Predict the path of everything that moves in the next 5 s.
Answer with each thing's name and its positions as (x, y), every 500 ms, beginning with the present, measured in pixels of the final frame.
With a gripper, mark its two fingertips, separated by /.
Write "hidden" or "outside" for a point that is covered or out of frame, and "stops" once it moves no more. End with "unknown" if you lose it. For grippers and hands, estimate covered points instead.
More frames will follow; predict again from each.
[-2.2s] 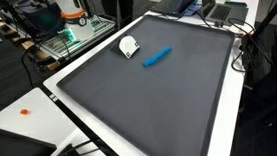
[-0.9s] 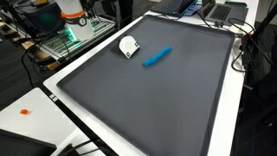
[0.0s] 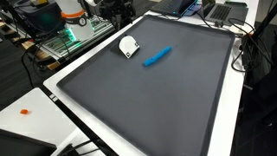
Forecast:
white dough scraper: (129, 46) (129, 46) (129, 46) (129, 46) (129, 46) (129, 46) (130, 46) (131, 46) (131, 46) (132, 42) (134, 34)
gripper: (114, 25)/(131, 23) (117, 31)/(133, 30) (120, 35)/(135, 35) (122, 38)/(137, 37) (124, 40)/(139, 39) (125, 41)/(140, 40) (128, 42)/(139, 43) (133, 44)/(135, 44) (134, 44)/(135, 44) (135, 42)/(136, 42) (135, 32)/(136, 32)

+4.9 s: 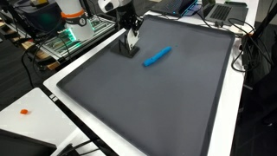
white dough scraper: (133, 37) (138, 25) (149, 24) (160, 24) (165, 27) (165, 28) (164, 31) (168, 35) (170, 39) (170, 42) (170, 44)
gripper: (135, 36)/(136, 36) (138, 22)/(138, 22) (148, 19)/(149, 19) (156, 24)/(157, 24) (161, 28)/(161, 28) (161, 28)/(161, 27) (161, 31)/(161, 31) (164, 35)/(165, 34) (166, 39)/(166, 38) (166, 42)/(167, 41) (167, 43)/(167, 43)

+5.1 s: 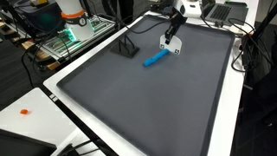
white dough scraper: (171, 44) (170, 44) (169, 45) (169, 44) (170, 41) (172, 40) (169, 42) (166, 45) (165, 46) stops
gripper: (167, 44)/(167, 43) (167, 45)/(167, 45) (165, 44)/(166, 44) (165, 43)/(166, 42) (167, 40)/(167, 40) (169, 38)/(169, 38) (165, 42)/(165, 41) (162, 44)/(162, 44) (161, 45)/(161, 45) stops

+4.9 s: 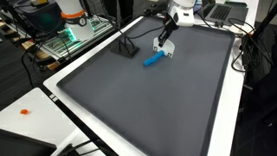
white dough scraper: (164, 47) (164, 47) (165, 46) (166, 44) (167, 43) (165, 45) (163, 47) (161, 49) (160, 50) stops
gripper: (160, 46)/(160, 46) (160, 46)/(161, 45) (161, 45)/(161, 45) (163, 43)/(163, 43) (164, 42)/(164, 41) (161, 44)/(162, 44) (158, 47)/(158, 47) (157, 48)/(157, 48) (156, 49)/(156, 49) stops

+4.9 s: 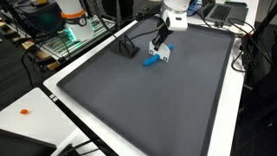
white dough scraper: (159, 52) (159, 52) (160, 51) (160, 50) (161, 47) (155, 50) (153, 52) (152, 54) stops
gripper: (156, 50)/(156, 50) (156, 50)/(156, 50) (156, 49)/(156, 49) (156, 48)/(157, 48) (157, 46)/(157, 46) (151, 49)/(152, 49) (148, 51)/(149, 51) stops

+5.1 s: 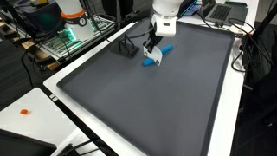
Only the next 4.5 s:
white dough scraper: (153, 55) (153, 54) (151, 53) (151, 51) (151, 42) (150, 35) (145, 31) (139, 34) (135, 39) (133, 42)
gripper: (149, 52)/(150, 52) (149, 52)/(150, 52) (148, 51)/(148, 51) (147, 50)/(147, 49) (147, 41)/(147, 40) (147, 31)/(148, 31) (144, 26)/(144, 26) (140, 31)/(140, 31) (137, 36)/(138, 37) (135, 40)/(135, 40)

